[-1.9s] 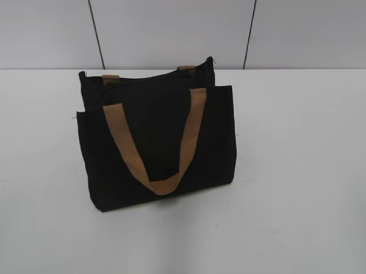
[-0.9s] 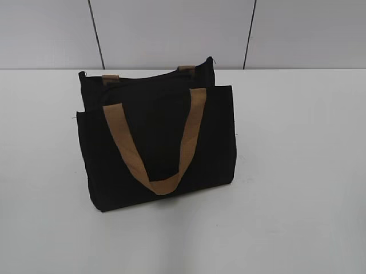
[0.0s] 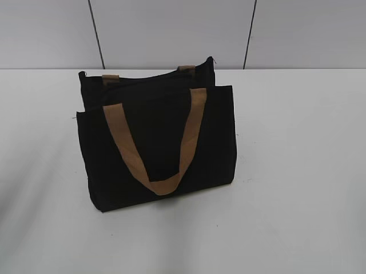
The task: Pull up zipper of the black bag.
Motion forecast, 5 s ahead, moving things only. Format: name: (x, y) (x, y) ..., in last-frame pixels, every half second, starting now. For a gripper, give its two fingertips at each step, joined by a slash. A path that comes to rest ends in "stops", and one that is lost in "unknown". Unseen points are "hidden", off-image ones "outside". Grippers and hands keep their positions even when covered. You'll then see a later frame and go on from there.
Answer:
metal zipper pull with ring: hidden hidden hidden hidden hidden hidden hidden hidden (70, 89) (74, 86) (78, 83)
robot's left gripper: outside (7, 117)/(29, 122) (38, 142)/(57, 146) (68, 154)/(84, 160) (85, 144)/(100, 151) (93, 141)/(107, 147) (99, 145)/(99, 145) (65, 86)/(65, 86) (47, 59)/(48, 59) (52, 59)/(53, 59) (58, 56)/(58, 56)

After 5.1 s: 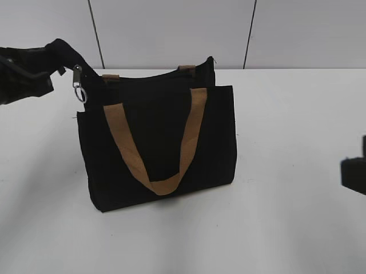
metal zipper pull with ring: (79, 84) (77, 84) (79, 84) (80, 80) (81, 77) (80, 76) (77, 80) (75, 84) (78, 91) (97, 92) (138, 83)
robot's left gripper: (58, 56)/(58, 56) (59, 56)/(59, 56) (59, 57)/(59, 57) (59, 56)/(59, 56) (58, 48)/(58, 48) (58, 47)/(58, 47) (56, 63)/(56, 63) (50, 100)/(50, 100) (48, 106)/(48, 106) (43, 121)/(43, 121) (42, 123)/(42, 123)
robot's right gripper: (347, 171)/(364, 147) (227, 138)/(238, 116) (124, 129)/(138, 108) (83, 110)/(96, 94) (76, 105)/(88, 90) (81, 89)/(90, 82) (90, 91)/(90, 91) (85, 93)/(85, 93) (87, 91)/(87, 91) (104, 95)/(104, 95) (151, 81)/(151, 81)

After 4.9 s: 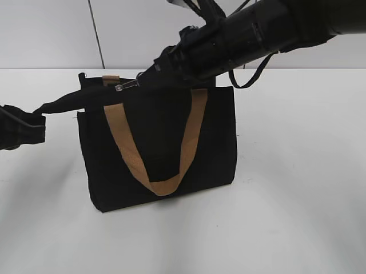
metal zipper pull with ring: (131, 83) (172, 79) (186, 80) (196, 81) (201, 81) stops
robot's left gripper: (42, 123)/(42, 123) (42, 123)/(42, 123) (42, 123)/(42, 123) (34, 130)/(43, 131) (5, 148)/(27, 144) outside outside outside stops
robot's right gripper: (146, 82)/(146, 82) (184, 80)/(184, 80) (218, 76)/(218, 76) (208, 80)/(215, 78) (217, 102)/(231, 95) (233, 111)/(250, 103) (299, 169)/(317, 152) outside outside stops

